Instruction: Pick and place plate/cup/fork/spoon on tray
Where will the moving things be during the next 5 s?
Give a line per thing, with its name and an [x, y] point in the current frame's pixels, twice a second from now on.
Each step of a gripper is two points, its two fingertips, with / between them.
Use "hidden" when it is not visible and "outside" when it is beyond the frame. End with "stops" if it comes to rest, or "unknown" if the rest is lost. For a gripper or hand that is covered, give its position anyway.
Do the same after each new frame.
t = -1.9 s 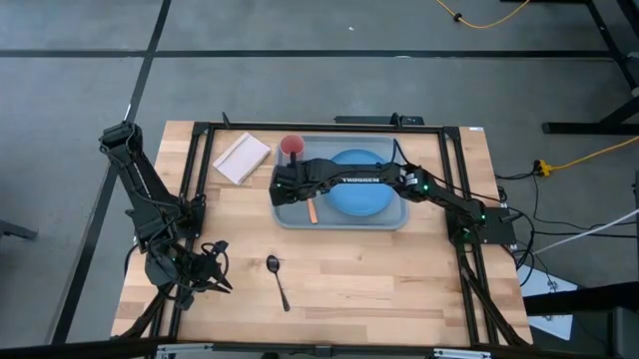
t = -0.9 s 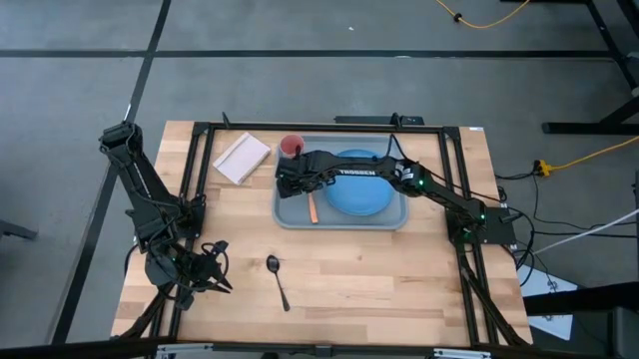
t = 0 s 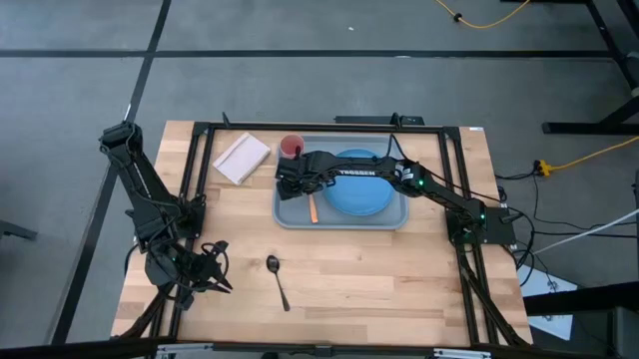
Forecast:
robot's right gripper: [298, 191]/[307, 189] [299, 190]/[308, 187] [278, 219]/[287, 216] [257, 280]/[265, 274] [243, 306]/[250, 299] [269, 296]/[277, 290] [273, 276]/[282, 271] [273, 271]/[281, 264] [286, 272]/[293, 264] [293, 276]/[298, 269] [297, 272]/[298, 271]

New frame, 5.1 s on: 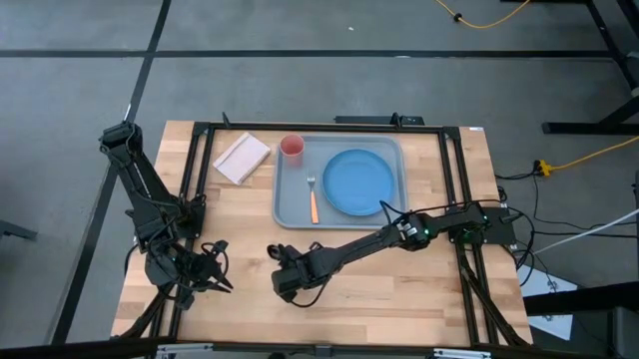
robot's right gripper: [295, 271]/[295, 271] [287, 263]/[287, 263] [275, 260]/[278, 255] [282, 264]/[286, 257] [286, 260]/[286, 260] [274, 248]/[275, 248] [287, 211]/[287, 211] [298, 197]/[298, 197] [299, 197]/[300, 197] [297, 197]/[302, 196] [281, 193]/[285, 192]

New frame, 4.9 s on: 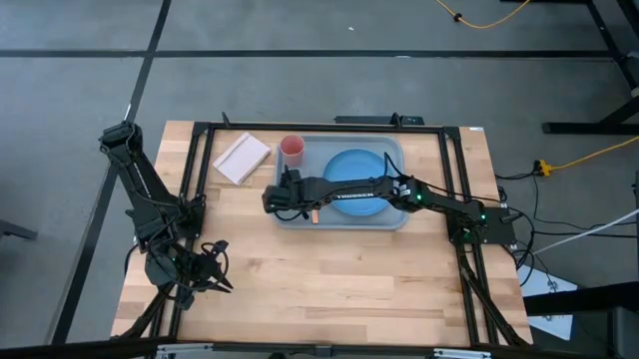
robot's right gripper: [285, 195]/[290, 194] [278, 185]/[278, 185] [279, 191]/[279, 191] [282, 188]/[282, 188] [279, 186]/[279, 186] [281, 188]/[281, 188] [281, 186]/[281, 186] [280, 183]/[280, 183] [285, 182]/[285, 182] [290, 181]/[290, 181] [291, 179]/[291, 179]

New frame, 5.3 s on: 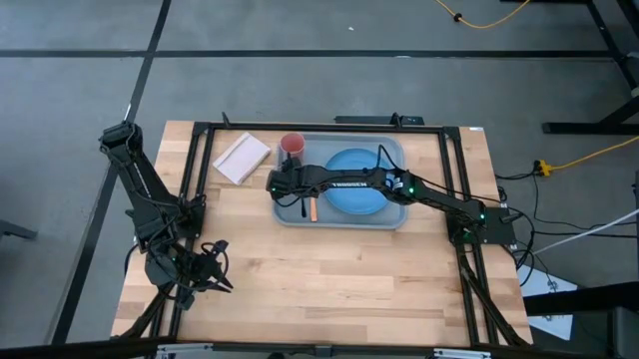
robot's left gripper: [232, 290]/[231, 292] [232, 290]/[231, 292] [232, 289]/[231, 292] [246, 247]/[244, 250] [250, 226]/[249, 228] [246, 235]/[244, 238] [238, 238]/[237, 240] [244, 230]/[242, 233] [249, 214]/[249, 217] [252, 208]/[252, 210] [254, 206]/[254, 209]
robot's right gripper: [293, 179]/[293, 179] [287, 181]/[287, 181] [298, 283]/[298, 282] [340, 302]/[340, 300] [346, 308]/[346, 306] [339, 303]/[338, 302] [346, 281]/[345, 280] [364, 244]/[363, 242] [376, 233]/[375, 232] [379, 223]/[378, 221] [381, 216]/[380, 215]

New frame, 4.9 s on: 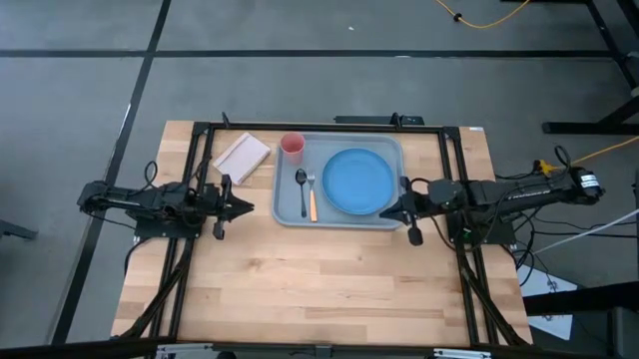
robot's right gripper: [380, 217]/[379, 215] [387, 218]/[386, 216] [392, 215]/[392, 214] [400, 211]/[400, 209] stops

